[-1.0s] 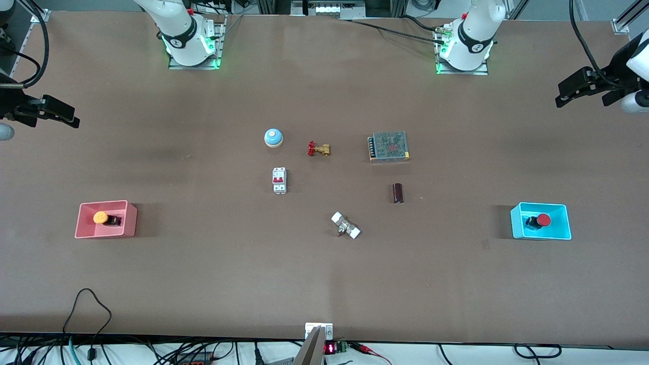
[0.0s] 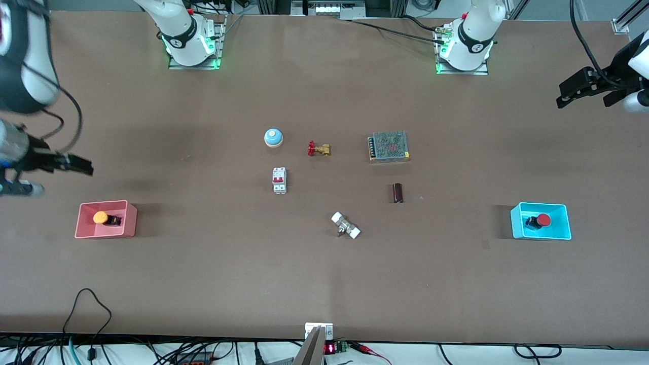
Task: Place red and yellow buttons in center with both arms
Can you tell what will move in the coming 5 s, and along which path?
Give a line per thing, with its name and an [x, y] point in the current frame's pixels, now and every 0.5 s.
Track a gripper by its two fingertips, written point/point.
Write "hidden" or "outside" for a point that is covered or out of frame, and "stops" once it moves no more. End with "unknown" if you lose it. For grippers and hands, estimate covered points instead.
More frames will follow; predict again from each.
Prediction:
red push button: [540, 221] [540, 221] [540, 221] [540, 221] [540, 221] [540, 221] [540, 221] [540, 221] [531, 220] [504, 218] [456, 212]
robot's left gripper: [559, 104]/[602, 103] [559, 104]/[602, 103] [548, 120]/[589, 119] [518, 189]/[552, 188] [537, 214]/[568, 214] [535, 221]/[564, 222] [527, 221]/[554, 222] [532, 222]/[544, 223] [546, 221]/[556, 222] [509, 219]/[520, 219] [441, 212]/[451, 210]
robot's right gripper: [54, 171]/[90, 173] [67, 198]/[99, 201] [75, 216]/[106, 216] [78, 217]/[108, 216] [82, 216]/[111, 216] [86, 217]/[114, 216] [90, 221]/[116, 221] [93, 221]/[116, 221] [99, 219]/[115, 219] [100, 220]/[112, 220] [81, 209]/[95, 208]

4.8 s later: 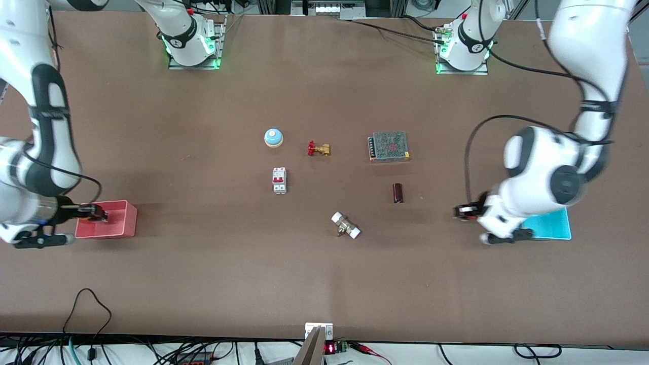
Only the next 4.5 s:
yellow push button: [93, 213] [119, 210] [184, 211] [202, 207] [219, 204] stops
red push button: [467, 213] [434, 209] stops
robot's left gripper: [460, 214]/[471, 213] [428, 210]/[438, 208] [427, 214]/[436, 211] [425, 215]/[437, 211] [421, 219]/[447, 211] [441, 224]/[469, 215] [498, 209]/[531, 205] [538, 185]/[574, 185] [539, 154]/[577, 156] [539, 140]/[579, 141]
robot's right gripper: [89, 215]/[102, 214] [107, 211]/[121, 210] [175, 214]/[188, 213] [201, 207]/[213, 207] [214, 204]/[226, 204] [214, 204]/[232, 205] [179, 206]/[209, 210] [145, 197]/[178, 203] [82, 179]/[118, 183] [40, 157]/[78, 158]

